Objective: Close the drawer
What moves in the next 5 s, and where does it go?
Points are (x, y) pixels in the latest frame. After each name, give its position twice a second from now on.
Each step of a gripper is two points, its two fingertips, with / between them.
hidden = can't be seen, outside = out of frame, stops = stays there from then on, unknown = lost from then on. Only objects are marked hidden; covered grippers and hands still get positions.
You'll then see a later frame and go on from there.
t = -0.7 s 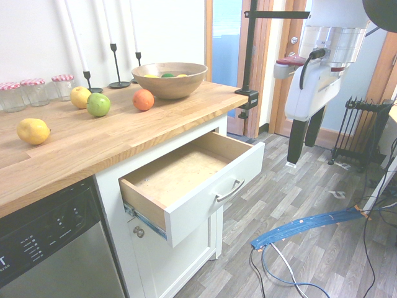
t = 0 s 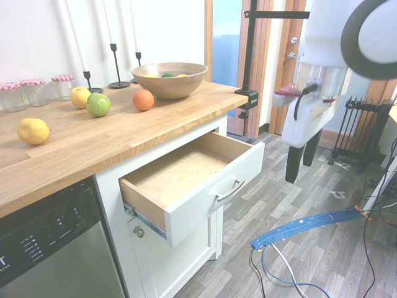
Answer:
white wooden drawer with metal handle: (190, 180) (190, 180) (190, 180) (190, 180) (190, 180) (190, 180) (190, 180) (185, 177) (178, 173) (170, 168) (162, 164)
gripper: (305, 162)/(291, 177) (293, 191)/(280, 206) (275, 202)/(262, 217) (265, 198)/(252, 213) (261, 202)/(253, 210) (258, 204)/(256, 207) (247, 203)/(247, 203) (232, 201)/(232, 201) (220, 193)/(220, 193) (210, 188)/(210, 188) (198, 184)/(198, 184)

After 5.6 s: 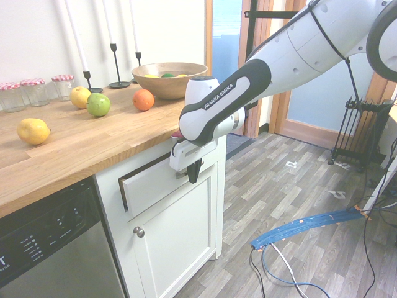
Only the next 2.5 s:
gripper: (193, 179)/(193, 179) (193, 179)/(193, 179) (206, 184)/(206, 184) (233, 187)/(233, 187) (252, 183)/(249, 185) (259, 174)/(249, 183)

